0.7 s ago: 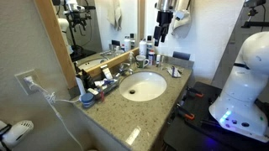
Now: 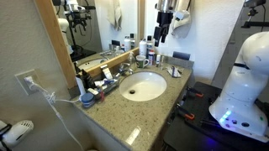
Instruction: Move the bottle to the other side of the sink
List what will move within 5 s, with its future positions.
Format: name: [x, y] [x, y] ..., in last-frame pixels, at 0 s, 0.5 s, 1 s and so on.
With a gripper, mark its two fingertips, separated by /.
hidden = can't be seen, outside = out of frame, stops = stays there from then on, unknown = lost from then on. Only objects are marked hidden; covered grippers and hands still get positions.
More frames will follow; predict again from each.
gripper: [162, 42]/[156, 46] [163, 40]/[156, 43] [163, 37]/[156, 39] [160, 42]/[153, 45] [162, 47]/[155, 48] [163, 51]/[157, 52] [164, 55]/[157, 56] [163, 55]/[156, 56] [161, 56]/[157, 57] [160, 56]/[157, 57] [157, 52]/[154, 53]

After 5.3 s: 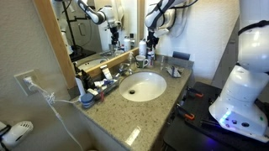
small white bottle: [152, 54] [150, 51] [142, 57] [133, 67] [124, 78] [117, 84] [113, 86] stops
gripper: [154, 49]/[151, 51] [152, 45]/[149, 47] [144, 49]/[141, 51] [134, 61]/[132, 63] [125, 70]/[122, 72] [119, 76]/[116, 79] [115, 79]/[112, 81] [111, 80]/[109, 83] [113, 77]/[108, 83] [113, 74]/[107, 81] [112, 66]/[105, 71]

